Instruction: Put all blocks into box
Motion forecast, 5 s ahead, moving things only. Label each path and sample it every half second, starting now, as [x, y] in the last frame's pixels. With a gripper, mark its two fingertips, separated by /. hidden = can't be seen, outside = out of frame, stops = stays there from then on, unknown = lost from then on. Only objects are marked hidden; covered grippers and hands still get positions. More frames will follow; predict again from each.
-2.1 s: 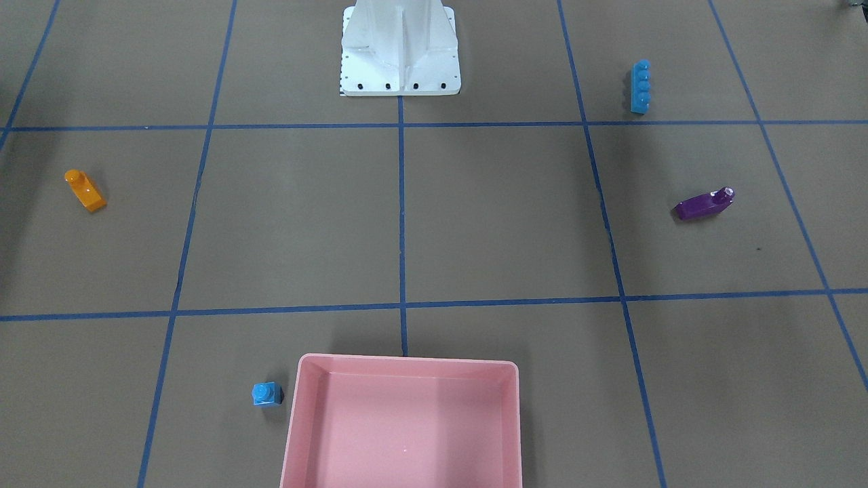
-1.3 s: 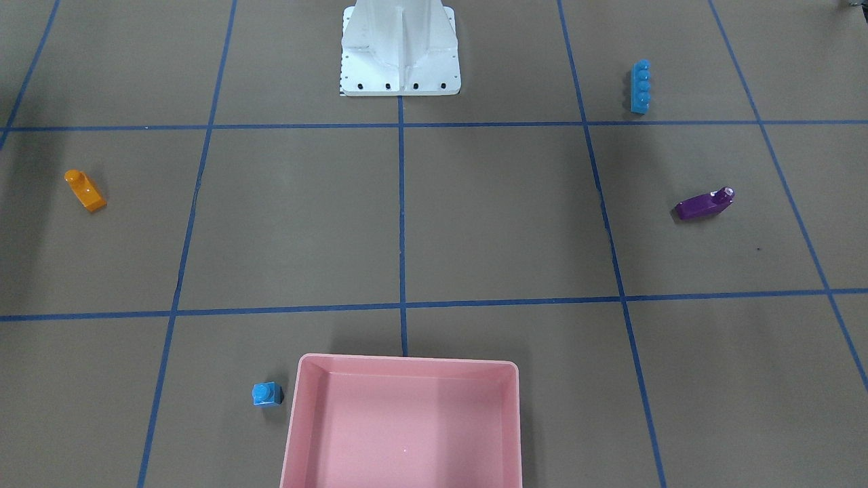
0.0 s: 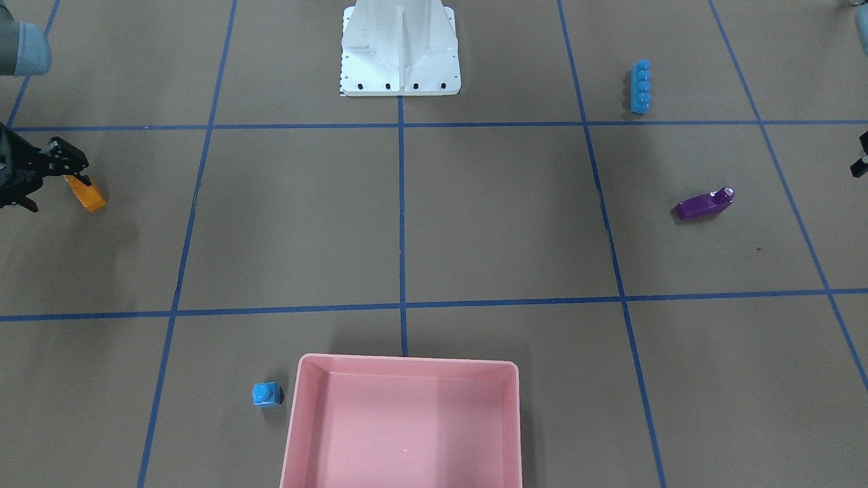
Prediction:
orange block: [85, 191] [85, 191] [79, 193] [57, 198] [34, 204] [33, 216] [60, 231] [108, 241] [183, 262] [244, 299] [300, 341]
robot's left gripper: outside/[856, 175] outside/[855, 174] outside/[852, 172] outside/[831, 175] [826, 205]/[774, 179] [771, 203]/[731, 171] [737, 199]/[703, 166] [742, 209]/[707, 177] [737, 214]/[704, 183] [722, 212]/[692, 180] [713, 205]/[693, 185]
robot's right gripper: [92, 185]/[43, 209] [109, 178]/[66, 201] [97, 180]/[74, 192] [67, 176]/[49, 184] [41, 185]/[22, 193] [59, 205]/[40, 212] [91, 217]/[71, 224] [127, 220]/[107, 228] [214, 246]/[191, 255] [280, 282]/[255, 290] [329, 313]/[302, 320]

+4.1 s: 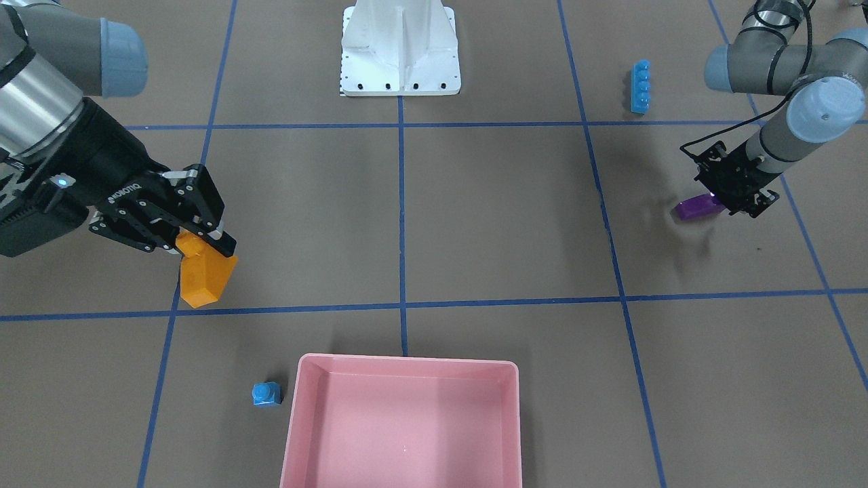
orange block: [205, 268] [260, 311] [316, 353] [366, 392] [382, 415] [398, 437] stops
purple block: [705, 205] [697, 201] [689, 197] [683, 195] [687, 203] [691, 210] [656, 218] [603, 274] [544, 351] [498, 402] [457, 443]
robot's left gripper: [730, 213]/[698, 181] [721, 212]/[692, 181] [706, 200]/[694, 188] [694, 193]/[682, 182] [703, 195]/[689, 183] [702, 205]/[686, 194] [660, 209]/[642, 201] [626, 230]/[607, 223] [575, 324]/[553, 318] [466, 397]/[441, 394] [461, 427]/[437, 428]
robot's right gripper: [237, 255]/[214, 263] [299, 291]/[273, 299] [340, 326]/[313, 333] [387, 377]/[360, 383] [404, 414]/[379, 419] [414, 411]/[376, 419] [419, 386]/[349, 397] [340, 362]/[266, 379] [266, 360]/[191, 386] [240, 370]/[171, 400] [237, 392]/[172, 422]

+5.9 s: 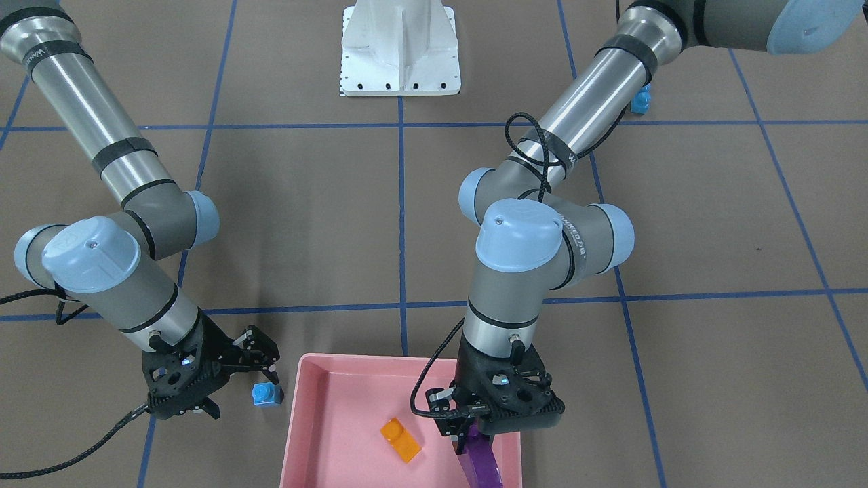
small blue block: [267, 394] [267, 394] [267, 394] [267, 394] [267, 394] [259, 394] [241, 393] [227, 384] hidden hidden hidden
robot's left gripper: [483, 447]/[458, 450] [493, 445]/[437, 453] [486, 441]/[419, 448] [478, 433]/[408, 439] [503, 395]/[430, 401] [585, 299]/[511, 300] [648, 227]/[585, 226] [701, 185]/[643, 182] [719, 161]/[664, 155] [721, 131]/[672, 125] [729, 102]/[683, 93]
robot's right gripper: [276, 384]/[222, 415] [288, 379]/[236, 409] [290, 383]/[240, 413] [296, 392]/[249, 420] [292, 397]/[257, 418] [285, 405]/[266, 416] [265, 400]/[245, 412] [248, 392]/[224, 403] [320, 415]/[294, 426] [370, 422]/[346, 431] [393, 417]/[351, 433]

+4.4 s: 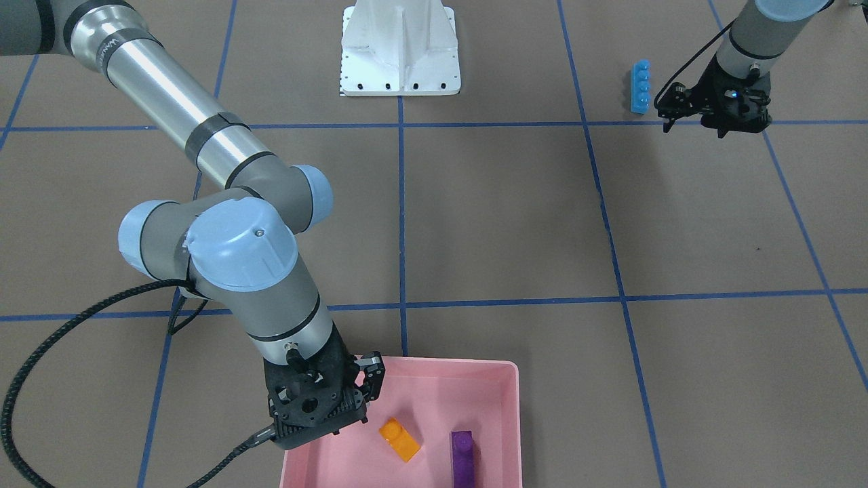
long blue block: [640, 87] [640, 87] [640, 87] [640, 87] [640, 87] [631, 83] [621, 78] [605, 77] [585, 100] [564, 124] [542, 149]
robot's left gripper: [718, 136]/[668, 131] [732, 105]/[686, 96] [682, 90]/[641, 81] [665, 91]/[626, 84] [658, 92]/[622, 85] [641, 91]/[629, 88] [626, 80]/[613, 77] [611, 76]/[599, 72] [594, 98]/[581, 93] [571, 128]/[558, 122] [553, 145]/[540, 139]
robot's right gripper: [365, 421]/[341, 431] [388, 419]/[354, 432] [410, 401]/[345, 427] [392, 352]/[324, 378] [332, 328]/[261, 354] [248, 323]/[175, 350] [113, 303]/[42, 328] [25, 291]/outside outside outside outside

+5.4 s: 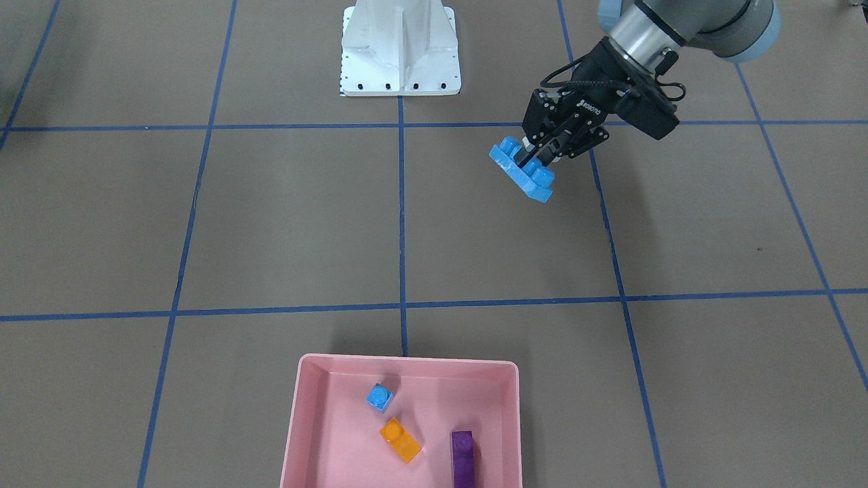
long blue block: [522, 169] [487, 198] [457, 229] [431, 261] [404, 291] [378, 321] [380, 356] [403, 396] [427, 436] [434, 447] [434, 447]
robot's left gripper: [531, 172]/[517, 166] [492, 207]/[476, 201] [470, 227]/[453, 222] [448, 254]/[430, 249] [421, 281]/[401, 278] [384, 321]/[362, 319] [377, 358]/[354, 359] [415, 414]/[394, 418] [445, 422]/[407, 432] [435, 389]/[373, 402] [502, 292]/[448, 302]

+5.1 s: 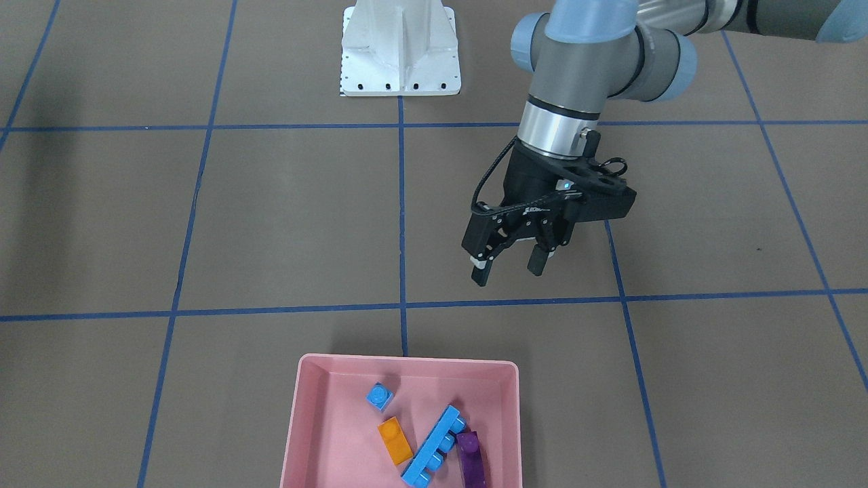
orange block: [395, 439] [395, 439] [395, 439] [395, 439] [395, 439] [397, 431] [400, 418] stops
green block: hidden hidden hidden [205, 417] [295, 436] [354, 461] [368, 487] stops
robot's left gripper: [534, 276]/[482, 285] [638, 278]/[586, 287] [717, 283]/[662, 294] [787, 282]/[726, 293] [849, 261]/[782, 266] [860, 220]/[798, 220] outside/[819, 194] outside/[846, 178] outside/[857, 164] outside outside
robot's right gripper: outside outside outside [240, 411]/[208, 416] [335, 435]/[307, 439] [380, 443]/[344, 449] [411, 423]/[335, 439] [317, 364]/[236, 382] [111, 330]/[34, 352] [10, 286]/outside outside

